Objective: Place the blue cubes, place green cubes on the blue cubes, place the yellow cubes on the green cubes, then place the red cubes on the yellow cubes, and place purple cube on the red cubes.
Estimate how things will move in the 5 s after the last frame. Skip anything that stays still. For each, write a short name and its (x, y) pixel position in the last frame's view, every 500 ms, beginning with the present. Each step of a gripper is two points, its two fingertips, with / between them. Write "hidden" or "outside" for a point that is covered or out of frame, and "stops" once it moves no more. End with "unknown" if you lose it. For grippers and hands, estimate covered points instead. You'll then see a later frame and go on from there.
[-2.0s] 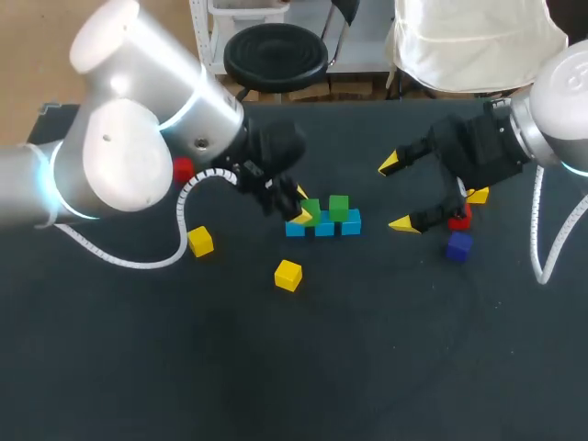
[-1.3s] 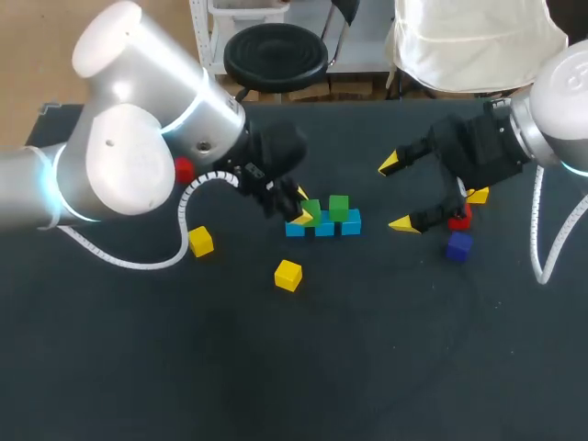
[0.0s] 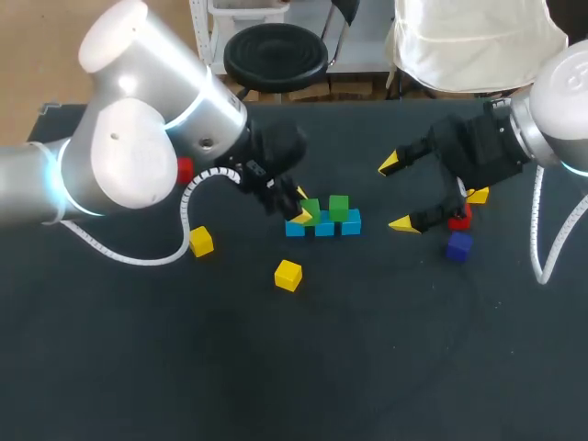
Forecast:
robot's left gripper: (304, 204)/(306, 217) (304, 202)/(306, 215) (304, 203)/(306, 216) (304, 203)/(306, 216) (303, 201)/(306, 214) (302, 201)/(305, 214) (302, 202)/(305, 214) (299, 187)/(309, 221) (293, 177)/(293, 212) (276, 169)/(275, 205) (265, 175)/(255, 217)

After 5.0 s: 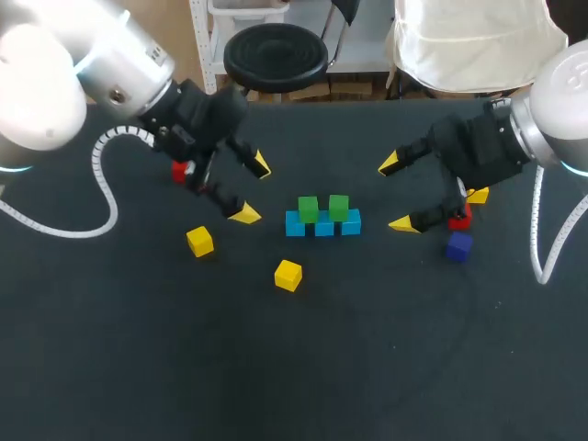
robot's left gripper: (265, 175)/(255, 217) (265, 179)/(256, 223) (244, 165)/(242, 207) (233, 162)/(233, 201) (238, 157)/(237, 194) (226, 143)/(227, 178) stops
robot's right gripper: (392, 224)/(383, 173) (392, 224)/(383, 173) (392, 224)/(383, 173) (392, 224)/(383, 173) (392, 224)/(383, 173) (392, 224)/(383, 173) (384, 231)/(377, 180) (371, 275)/(377, 218) (370, 286)/(372, 228) (359, 298)/(359, 241) (310, 315)/(318, 262)

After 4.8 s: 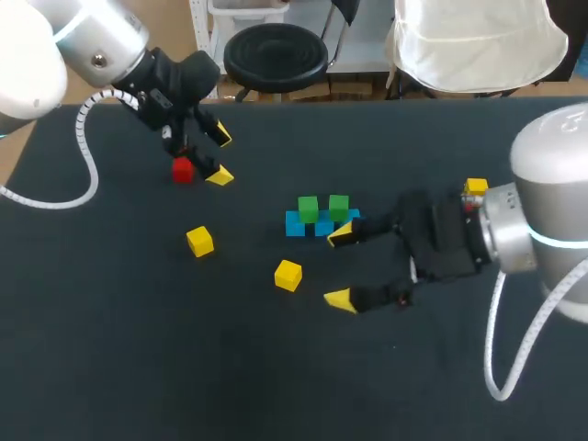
robot's right gripper: (327, 297)/(331, 244) (300, 329)/(313, 274) (310, 321)/(321, 269) (296, 316)/(307, 266) (292, 308)/(303, 259) (290, 304)/(299, 260) (290, 293)/(294, 274) (294, 292)/(295, 281) (290, 298)/(288, 252) (282, 304)/(274, 258) (289, 312)/(280, 265)

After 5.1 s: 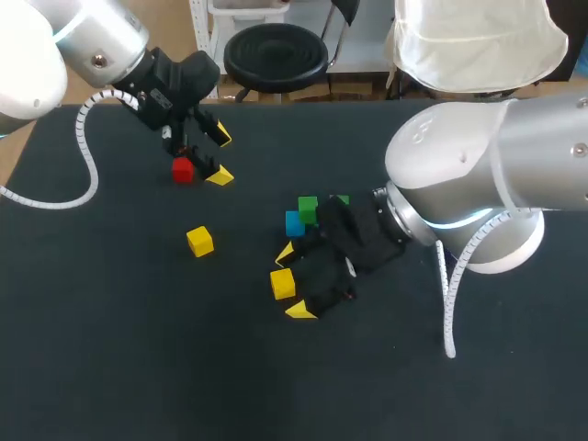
yellow cube: (283, 284) (283, 291) (283, 291) (301, 282) (319, 272) (336, 263) (343, 224) (334, 214) (335, 214) stops
robot's right gripper: (290, 312)/(280, 265) (288, 305)/(282, 276) (290, 316)/(282, 270) (286, 300)/(284, 283) (300, 295)/(299, 279) (340, 270)/(339, 253) (346, 231)/(346, 214) (339, 221)/(338, 204) stops

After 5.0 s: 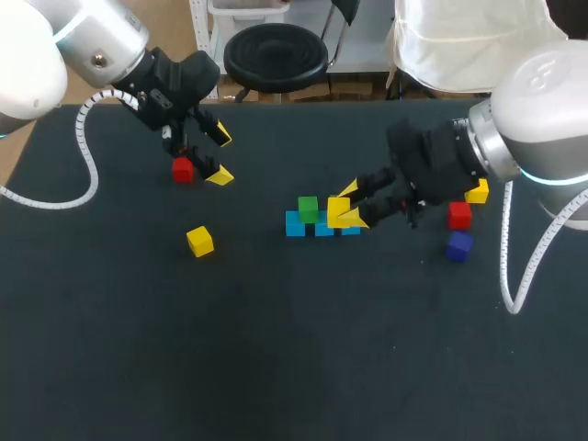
yellow cube: (339, 212) (338, 212) (333, 206) (334, 206) (336, 205) (333, 205) (332, 203) (331, 198) stops
robot's right gripper: (343, 219)/(342, 203) (342, 218)/(341, 202) (337, 211)/(335, 196) (338, 211)/(336, 196) (341, 210)/(339, 196) (338, 211)/(336, 198) (335, 209)/(333, 195) (336, 203)/(333, 189) stops

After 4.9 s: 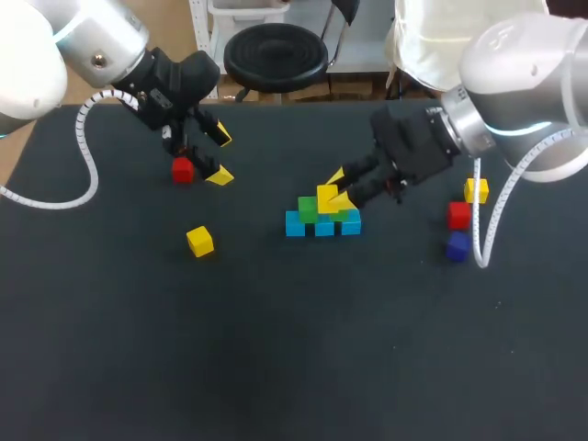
robot's right gripper: (332, 204)/(329, 191) (329, 203)/(327, 190) (329, 202)/(327, 189) (329, 201)/(327, 188) (330, 199)/(328, 186) (329, 200)/(327, 187) (328, 201)/(327, 188) (327, 200)/(325, 187) (326, 201)/(324, 184) (335, 203)/(332, 166) (373, 200)/(373, 161)

